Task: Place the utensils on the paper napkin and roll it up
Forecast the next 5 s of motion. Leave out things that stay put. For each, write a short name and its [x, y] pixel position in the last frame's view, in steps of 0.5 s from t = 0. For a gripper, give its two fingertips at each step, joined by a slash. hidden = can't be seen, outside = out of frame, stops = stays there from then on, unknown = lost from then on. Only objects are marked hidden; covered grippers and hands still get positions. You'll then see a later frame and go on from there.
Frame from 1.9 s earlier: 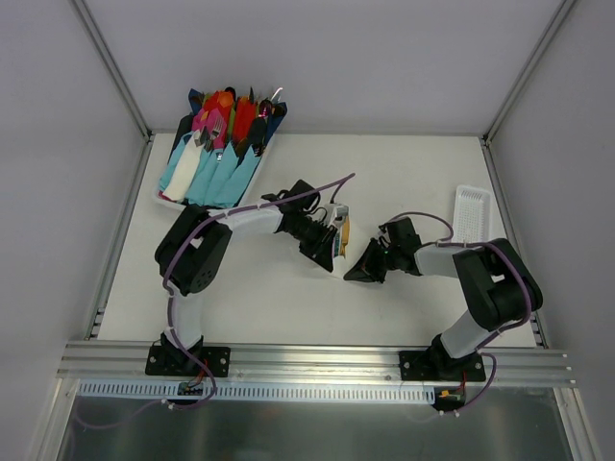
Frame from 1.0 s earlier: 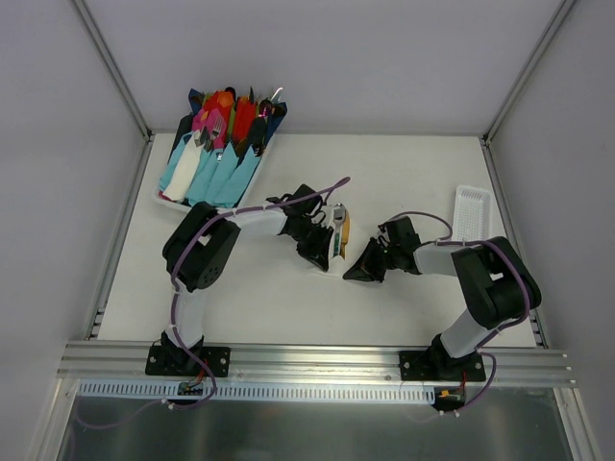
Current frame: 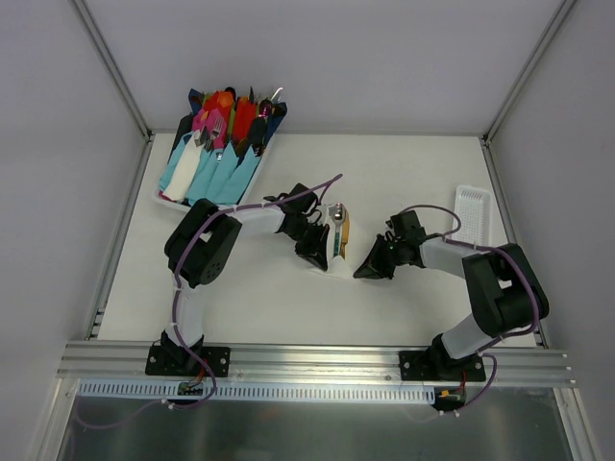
white paper napkin: [342, 248] [342, 248] [342, 248] [342, 248] [342, 248] [339, 248] [333, 247] [329, 247] stops
robot's left gripper: [325, 268]/[326, 268] [326, 268]/[326, 268] [326, 268]/[326, 268] [326, 268]/[326, 268] [326, 268]/[326, 268] [326, 268]/[326, 268] [326, 268]/[326, 268] [326, 268]/[326, 268] [326, 268]/[326, 268] [325, 268]/[325, 268] [315, 244]/[320, 245]
robot's right gripper: [355, 274]/[355, 274] [362, 250]/[367, 255] [379, 254]/[389, 263] [369, 254]/[376, 262] [370, 252]/[377, 260] [373, 261]/[373, 261] [358, 249]/[358, 249] [340, 248]/[340, 248] [327, 247]/[327, 247] [326, 251]/[326, 251] [325, 252]/[325, 252]

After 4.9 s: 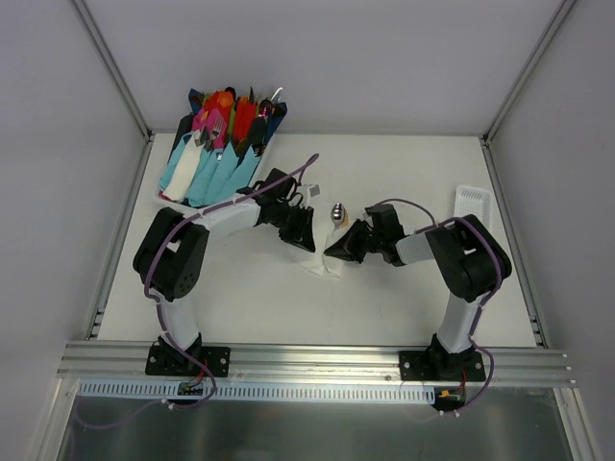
robot's left gripper: [314, 250]/[316, 251] [315, 242]/[327, 243] [318, 237]/[330, 238] [323, 239]/[327, 239] [321, 241]/[321, 241] [318, 244]/[318, 244] [315, 242]/[315, 242] [313, 241]/[314, 241] [308, 238]/[314, 239] [308, 233]/[314, 234] [324, 256]/[328, 258]
robot's right gripper: [325, 252]/[325, 252] [323, 250]/[325, 252] [322, 252]/[324, 253] [323, 253]/[324, 254] [323, 250]/[326, 252] [334, 237]/[336, 239] [332, 226]/[332, 226] [330, 242]/[330, 242] [325, 246]/[325, 246] [326, 250]/[326, 250] [323, 255]/[323, 255]

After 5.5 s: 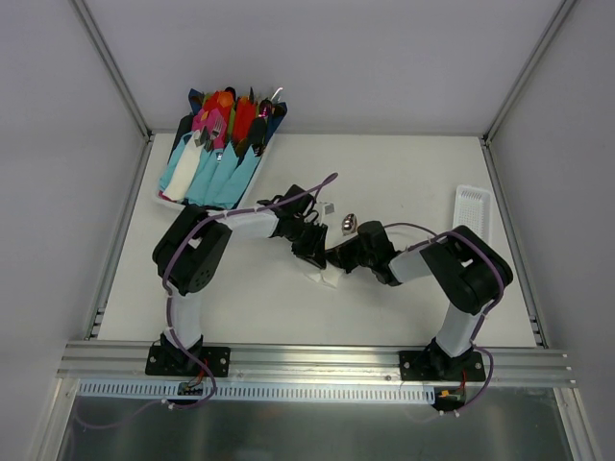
white paper napkin: [328, 257] [331, 253] stops
robot's left gripper: [323, 266]/[326, 267] [321, 257]/[323, 258] [315, 248]/[317, 249] [310, 246]/[312, 247] [311, 246]/[312, 247] [311, 246]/[312, 247] [306, 241]/[312, 242] [304, 211]/[315, 214] [311, 222]/[321, 226] [316, 224]/[318, 225] [316, 220]/[317, 220]
robot's right gripper: [321, 254]/[321, 254] [337, 242]/[337, 243] [338, 230]/[338, 230] [340, 243]/[340, 243] [344, 238]/[345, 238] [331, 249]/[331, 249] stops

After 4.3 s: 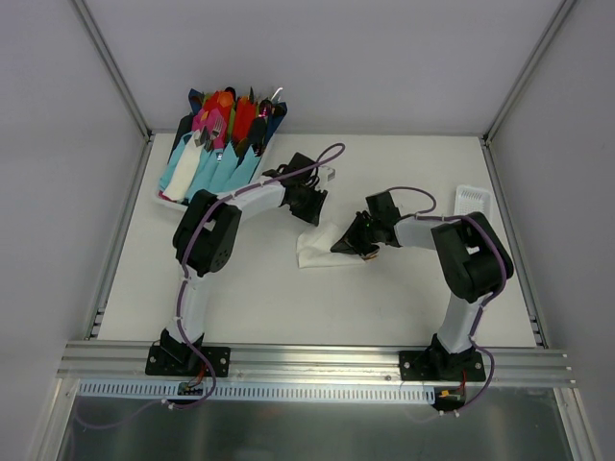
robot's left gripper: [315, 224]/[319, 226] [313, 223]/[314, 223] [317, 225]/[318, 225] [311, 231]/[315, 232] [311, 223]/[318, 223] [317, 221]/[322, 220] [318, 234]/[322, 233] [324, 237]/[328, 237] [317, 232]/[324, 234] [295, 235]/[305, 237] [299, 241]/[309, 240]

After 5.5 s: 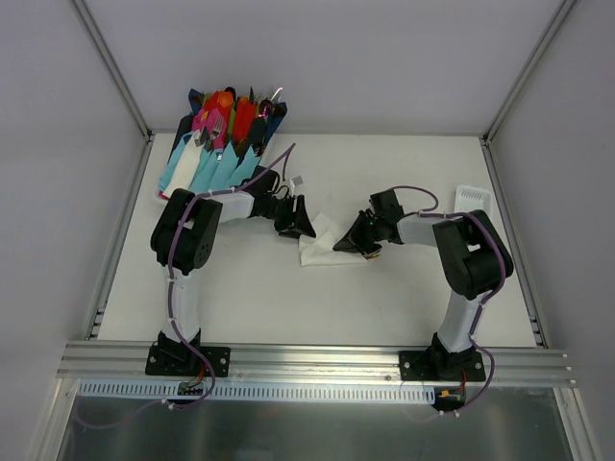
white paper napkin: [330, 245] [330, 245] [331, 245] [331, 245] [331, 246] [332, 250] [333, 253] stops
robot's left gripper: [308, 238]/[316, 235] [314, 238]/[320, 235] [321, 243]/[323, 242] [321, 234]/[328, 233] [326, 234]/[326, 234] [326, 249]/[327, 249] [326, 251]/[327, 251] [326, 252]/[327, 252] [326, 252]/[327, 252] [324, 245]/[324, 245] [328, 257]/[328, 257]
robot's right gripper: [336, 248]/[336, 248] [336, 248]/[336, 248] [336, 248]/[336, 248] [336, 248]/[336, 248] [336, 248]/[336, 248] [336, 248]/[336, 248] [338, 248]/[338, 248] [349, 248]/[350, 248] [353, 254]/[353, 254] stops

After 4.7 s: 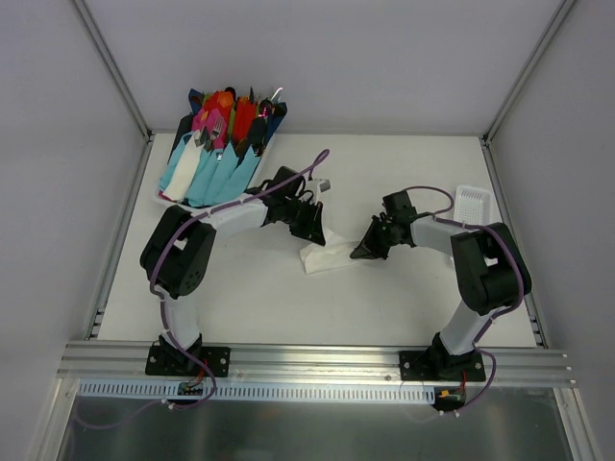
white paper napkin: [333, 253] [332, 262] [332, 266] stops
robot's left gripper: [325, 244]/[325, 244] [330, 263]/[331, 263] [334, 272]/[334, 272] [330, 271]/[331, 271] [330, 270]/[331, 270] [329, 269]/[329, 269] [328, 268]/[328, 268] [328, 267]/[329, 267] [329, 263]/[329, 263] [331, 270]/[331, 270] [333, 272]/[333, 272]
robot's right gripper: [353, 256]/[353, 256] [353, 255]/[353, 255] [353, 256]/[353, 256] [354, 259]/[354, 259] [344, 269]/[344, 269] [329, 266]/[329, 266] [329, 274]/[329, 274] [329, 277]/[329, 277] stops

